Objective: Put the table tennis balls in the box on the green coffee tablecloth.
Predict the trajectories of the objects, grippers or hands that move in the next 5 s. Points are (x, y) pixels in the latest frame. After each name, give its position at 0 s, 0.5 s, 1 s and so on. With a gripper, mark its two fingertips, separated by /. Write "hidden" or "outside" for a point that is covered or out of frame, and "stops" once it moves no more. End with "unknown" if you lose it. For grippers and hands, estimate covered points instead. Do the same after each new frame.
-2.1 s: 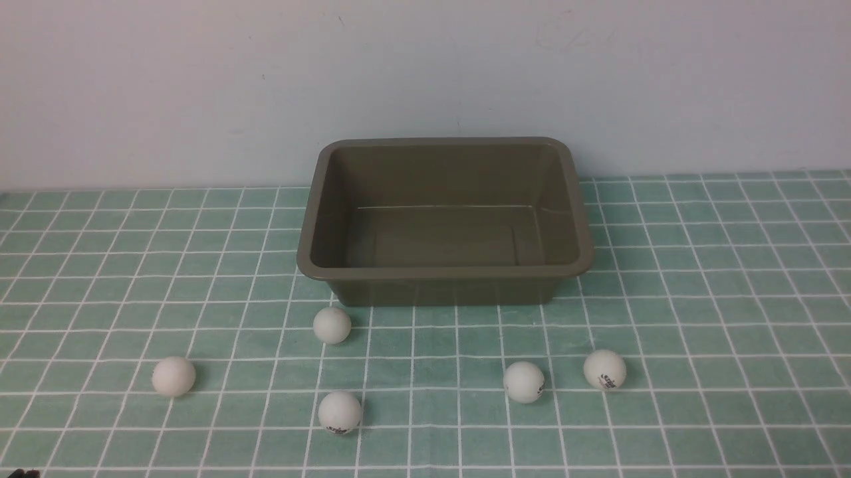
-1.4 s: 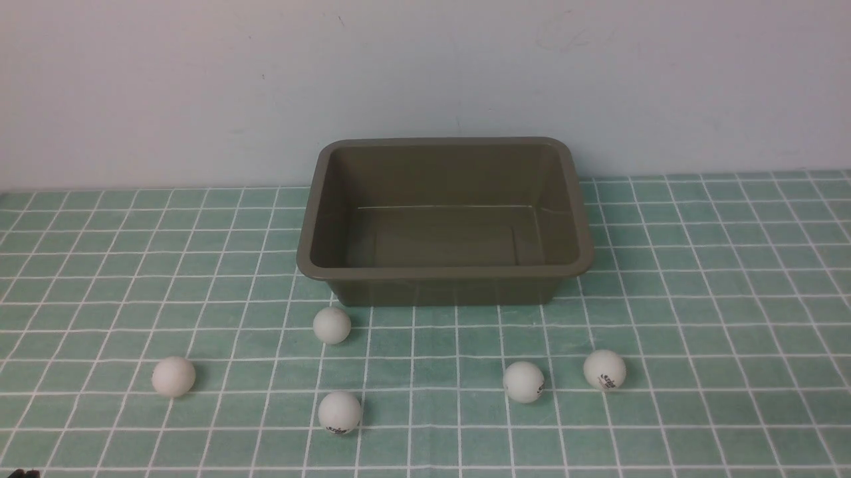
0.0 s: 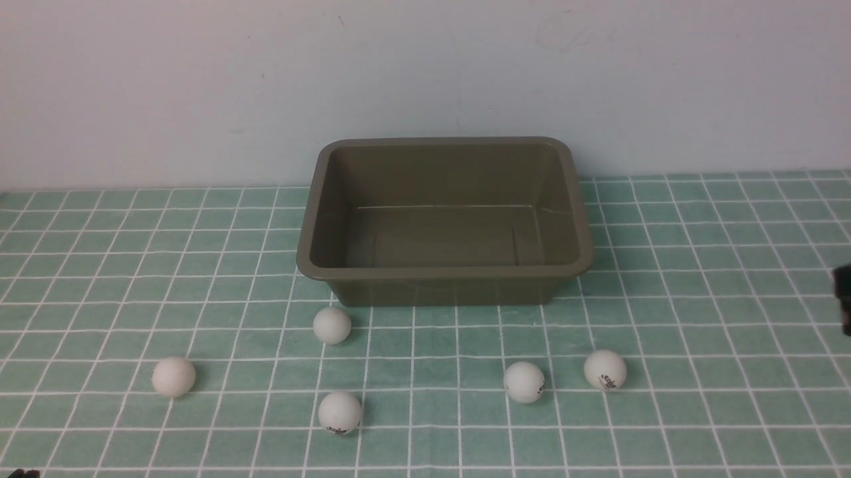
white table tennis ball: (605, 369) (605, 369) (605, 369) hidden hidden hidden hidden hidden hidden (461, 244) (456, 245)
robot's right gripper: outside (681, 318)/(682, 317) (637, 341)/(647, 335) (595, 363)/(646, 330) (595, 373)/(644, 345) (586, 381)/(633, 355) (604, 385)/(635, 367) (518, 209)/(550, 193) (463, 235)/(498, 217) (513, 226)/(554, 203) (505, 354)/(535, 335)

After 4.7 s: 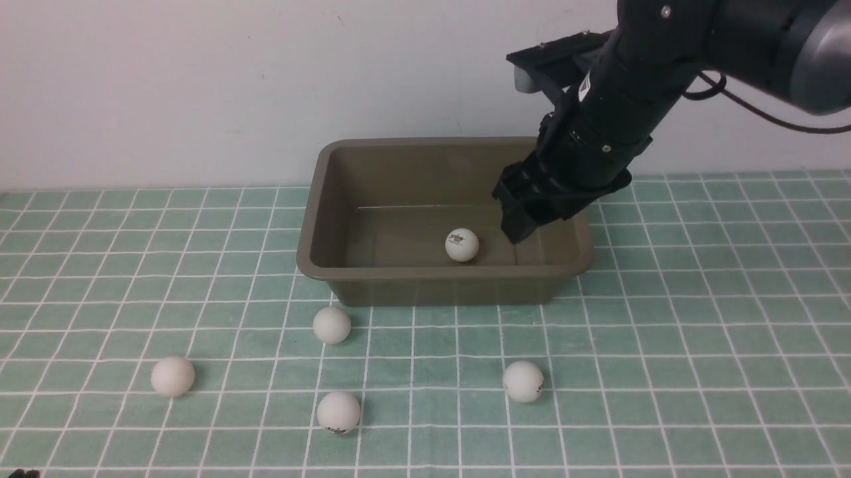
white table tennis ball: (461, 244) (453, 245) (439, 249) (432, 252) (426, 255) (420, 258) stops
white table tennis ball: (524, 382) hidden (523, 382) hidden hidden hidden hidden hidden (455, 256) stops
white table tennis ball: (173, 376) (173, 376) (173, 376) (172, 376) (172, 377) (172, 377) (167, 374) (162, 371) (157, 368) (138, 368) (122, 367)
robot's left gripper: outside outside outside outside outside outside outside outside outside (103, 462)/(103, 462) (61, 416)/(61, 416)
robot's right gripper: (499, 241)/(539, 224) (519, 409)/(546, 389) (511, 375)/(537, 354) (502, 395)/(534, 368) (474, 356)/(503, 336) (440, 169)/(469, 147) (459, 233)/(488, 212) (471, 131)/(493, 115) outside outside outside

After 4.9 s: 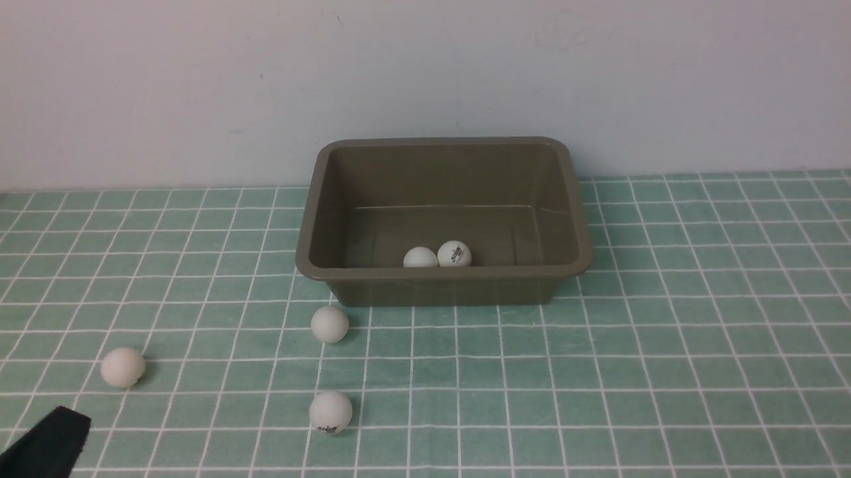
white table tennis ball: (122, 368) (122, 363) (128, 359) (129, 360) (128, 360) (127, 360) (151, 321) (199, 243) hidden (393, 250) (408, 241)
robot's left gripper: (81, 430)/(81, 430) outside (5, 331)/(21, 332) (11, 372)/(86, 370) (69, 328)/(133, 328) (90, 349)/(148, 352) (108, 366)/(143, 368) (243, 226)/(276, 233) (361, 222)/(397, 237) (254, 174)/(304, 194) (260, 351)/(314, 368)

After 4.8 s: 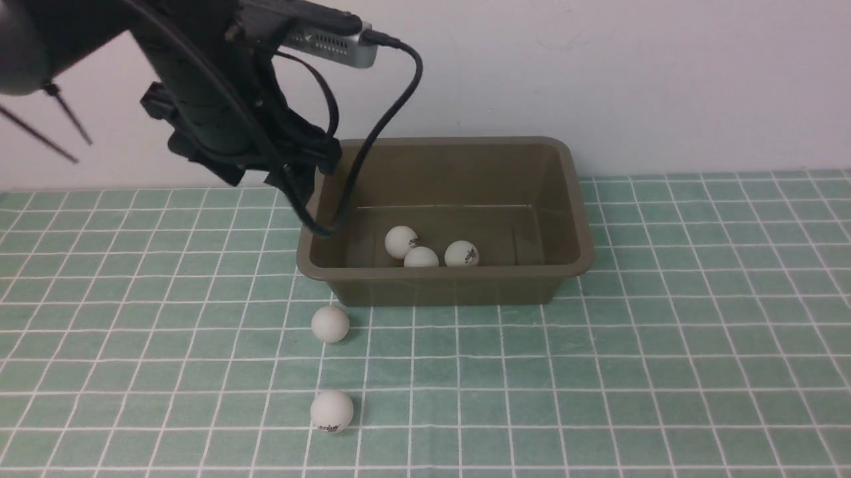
white table tennis ball: (461, 256) (459, 256) (456, 258) (456, 259) (456, 259) (456, 259) (461, 257) (475, 251) (479, 247) stops
white table tennis ball: (402, 242) (418, 239) (433, 240) (436, 239) (436, 239) (436, 239) (438, 238) (445, 236) stops
white table tennis ball: (331, 412) (331, 412) (331, 412) (331, 412) hidden hidden (386, 266) (365, 240) (368, 214) (364, 208) (362, 204)
robot's left gripper: (246, 267)/(302, 286) (279, 400)/(329, 413) (301, 401)/(353, 415) (323, 418)/(357, 425) (336, 308)/(373, 320) (388, 201)/(421, 215) (397, 227)/(434, 243) (331, 201)/(374, 219) (257, 286)/(289, 302) (290, 359)/(332, 392) (265, 368)/(321, 385)

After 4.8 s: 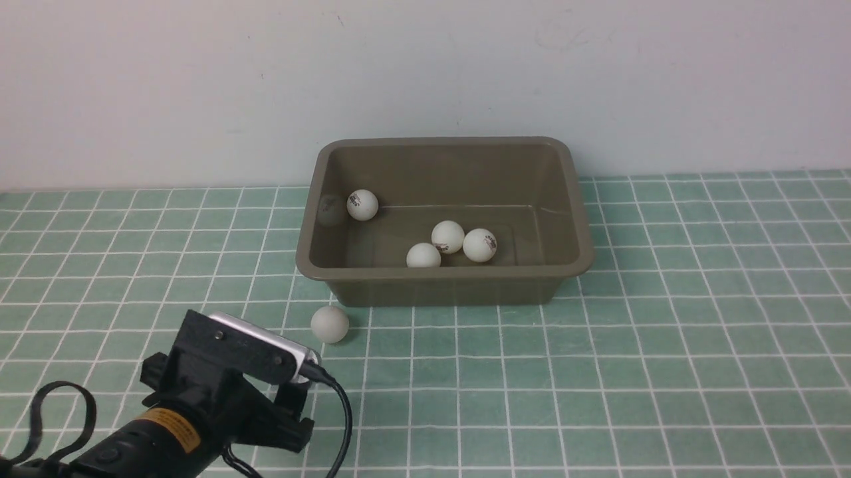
white table tennis ball: (331, 324) (331, 324) (331, 324) (331, 324) (331, 324) (331, 324) hidden (327, 329) (322, 289) (316, 249) (346, 208)
robot's left gripper: (252, 354)/(309, 372) (277, 362)/(331, 376) (290, 370)/(342, 381) (296, 342)/(349, 351) (313, 311)/(365, 319) (319, 333)/(369, 342) (324, 326)/(374, 334) (333, 330)/(362, 335) (334, 335)/(365, 345) (329, 251)/(363, 261) (369, 152)/(402, 158)

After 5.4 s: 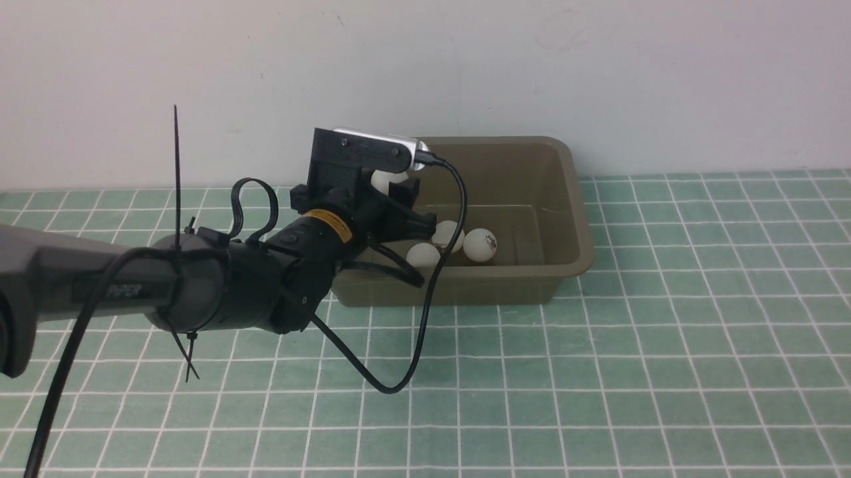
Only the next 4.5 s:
white table tennis ball: (424, 259) (424, 259) (442, 262) (469, 264) (471, 261) (460, 258) (448, 255) (438, 251) (431, 250) (429, 252)
white table tennis ball: (448, 236) (448, 236) (456, 226) (471, 210) (486, 205) (489, 207) (483, 208) stops
white table tennis ball: (388, 177) (390, 204) hidden hidden (352, 283) stops
robot's left gripper: (393, 180)/(423, 187) (392, 206)/(422, 213) (383, 215)/(429, 230) (361, 85)/(361, 85) (219, 176)/(219, 176) (7, 280)/(7, 280) (12, 470)/(12, 470) stops

